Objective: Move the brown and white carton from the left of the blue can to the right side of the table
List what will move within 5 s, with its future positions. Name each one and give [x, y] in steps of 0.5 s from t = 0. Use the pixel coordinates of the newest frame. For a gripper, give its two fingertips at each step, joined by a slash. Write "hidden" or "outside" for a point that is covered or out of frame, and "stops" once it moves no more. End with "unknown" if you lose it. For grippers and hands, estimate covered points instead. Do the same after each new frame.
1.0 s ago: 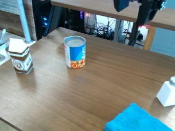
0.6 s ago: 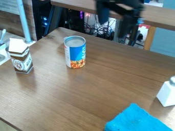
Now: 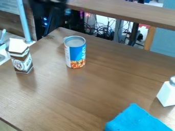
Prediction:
brown and white milk carton: [21, 57] [21, 57] [21, 57] [21, 57] [20, 56] [19, 56] [19, 57] [47, 21] [104, 0] [151, 31] [158, 58]
black robot gripper: [36, 19]/[54, 30] [6, 27]/[24, 34] [0, 37]/[15, 44] [1, 42]/[16, 48] [4, 46]/[19, 51] [6, 50]/[20, 54] [5, 51]/[20, 55] [21, 18]/[37, 21] outside [147, 25]/[164, 35] [146, 48]/[160, 60]

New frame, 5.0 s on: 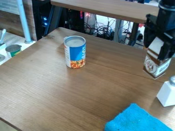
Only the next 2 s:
brown and white milk carton: [158, 58] [149, 64] [143, 67] [140, 68] [138, 68]
black robot gripper: [146, 48]/[160, 60] [139, 54]/[152, 66] [133, 55]/[146, 67] [130, 50]/[144, 61] [128, 46]/[142, 58]

